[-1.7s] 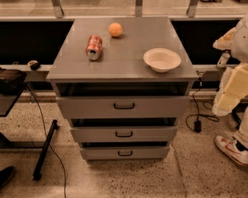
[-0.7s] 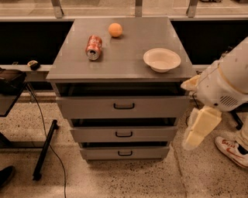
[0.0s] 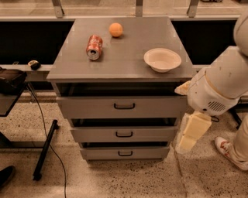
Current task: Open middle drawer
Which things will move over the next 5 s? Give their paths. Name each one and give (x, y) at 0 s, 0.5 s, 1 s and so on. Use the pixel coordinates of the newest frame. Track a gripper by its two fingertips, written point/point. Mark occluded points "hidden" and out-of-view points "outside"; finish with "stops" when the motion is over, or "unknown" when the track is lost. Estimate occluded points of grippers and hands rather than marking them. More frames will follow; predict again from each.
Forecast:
robot gripper: (175, 90)/(180, 152) (170, 97)/(174, 156) (164, 104)/(168, 159) (160, 111)/(162, 163) (160, 118)/(156, 166) (158, 123)/(152, 169) (154, 126)/(153, 171) (151, 129)/(154, 172) (150, 130)/(154, 171) (150, 129)/(156, 168) (154, 125)/(158, 162)

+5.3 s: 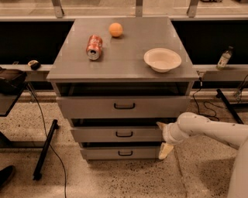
gray drawer with black handle: (124, 131) (124, 131) (124, 131) (124, 132) (124, 133) (124, 135) (124, 139) (124, 142) (124, 144) (124, 148) (124, 151)
robot gripper: (157, 123)/(160, 158) (160, 123)/(162, 155) (161, 124)/(162, 152) (156, 126)/(158, 153) (152, 129)/(155, 153) (149, 133)/(153, 159) (148, 141)/(153, 163) (148, 145)/(154, 170) (148, 150)/(154, 177) (151, 159)/(157, 184) (152, 159)/(155, 176)

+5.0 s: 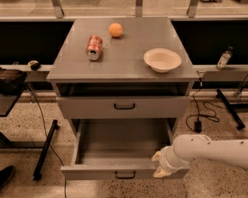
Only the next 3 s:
gray drawer with black handle: (124, 151) (124, 151) (124, 151) (124, 151) (124, 151) (124, 155) (125, 156)
robot gripper: (152, 159)/(155, 176) (150, 155)/(150, 159) (150, 149)/(150, 152) (149, 155)/(150, 157) (148, 160)/(148, 163) (146, 164)/(146, 167) (147, 162)/(148, 165)

